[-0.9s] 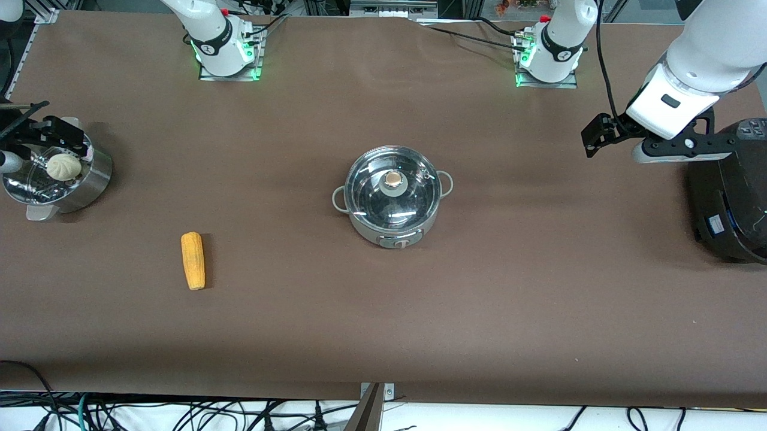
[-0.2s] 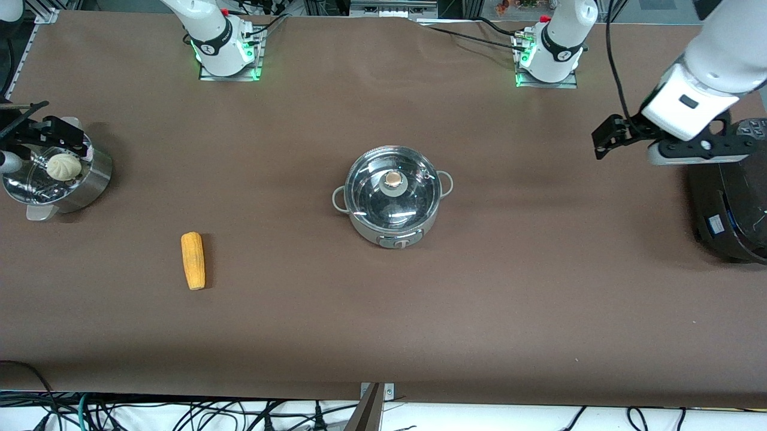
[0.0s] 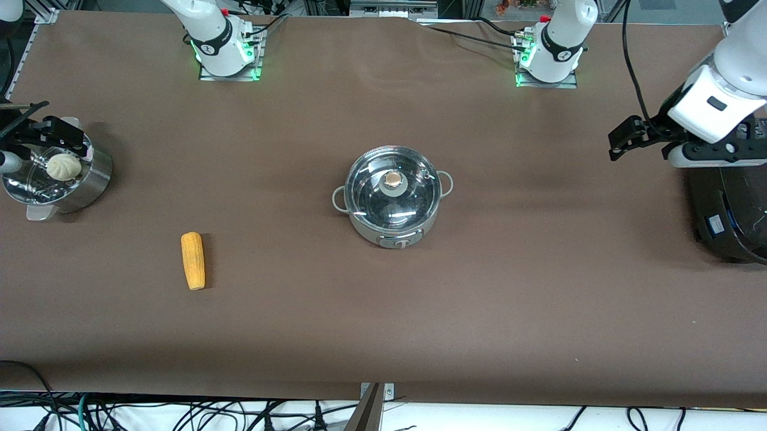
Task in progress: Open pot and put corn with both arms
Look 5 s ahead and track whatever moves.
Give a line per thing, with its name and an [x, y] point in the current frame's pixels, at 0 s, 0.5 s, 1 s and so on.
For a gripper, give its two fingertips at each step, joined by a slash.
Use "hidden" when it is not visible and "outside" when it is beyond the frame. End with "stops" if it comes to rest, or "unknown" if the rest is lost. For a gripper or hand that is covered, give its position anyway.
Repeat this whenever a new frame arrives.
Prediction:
yellow corn cob: [193, 261] [193, 261] [193, 261] [193, 261] [193, 261] [193, 261] [193, 261] [192, 262] [257, 241] [326, 219] [388, 200]
glass pot lid with knob: [392, 188] [392, 188] [392, 188] [392, 188] [392, 188] [392, 188] [392, 188] [403, 185] [451, 196] [500, 209] [544, 220]
robot's left gripper: [612, 156]/[661, 155] [617, 156]/[666, 155] [615, 159]/[663, 158] [533, 159]/[578, 166] [412, 175]/[453, 173] [371, 186]/[407, 184] [376, 185]/[404, 185] [392, 180]/[410, 180] [475, 188]/[497, 187] [564, 222]/[583, 228] [543, 218]/[559, 224]
robot's right gripper: [30, 155]/[82, 152] [30, 155]/[82, 152] [30, 155]/[82, 152] [67, 196]/[113, 191] [145, 244]/[179, 240] [165, 253]/[197, 250] [173, 255]/[204, 251] [183, 255]/[198, 252] [202, 239]/[215, 238] [343, 176]/[356, 176] [381, 189]/[393, 191]

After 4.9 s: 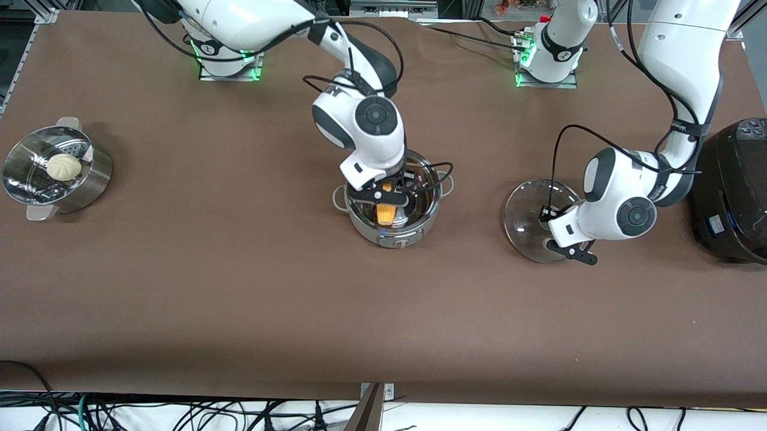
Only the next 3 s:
yellow corn cob: [387, 200] [392, 198] [399, 195] stops
robot's left gripper: [544, 218]/[559, 224] [571, 203]/[608, 216] [619, 172]/[667, 171] [608, 156]/[655, 156] [614, 154]/[661, 154] [618, 152]/[666, 152] [620, 152]/[669, 151]
robot's right gripper: [381, 186]/[394, 188] [379, 190]/[398, 192] [361, 176]/[397, 182] [179, 208]/[225, 213] [65, 177]/[114, 192] [31, 142]/[79, 145] [38, 142]/[86, 143]

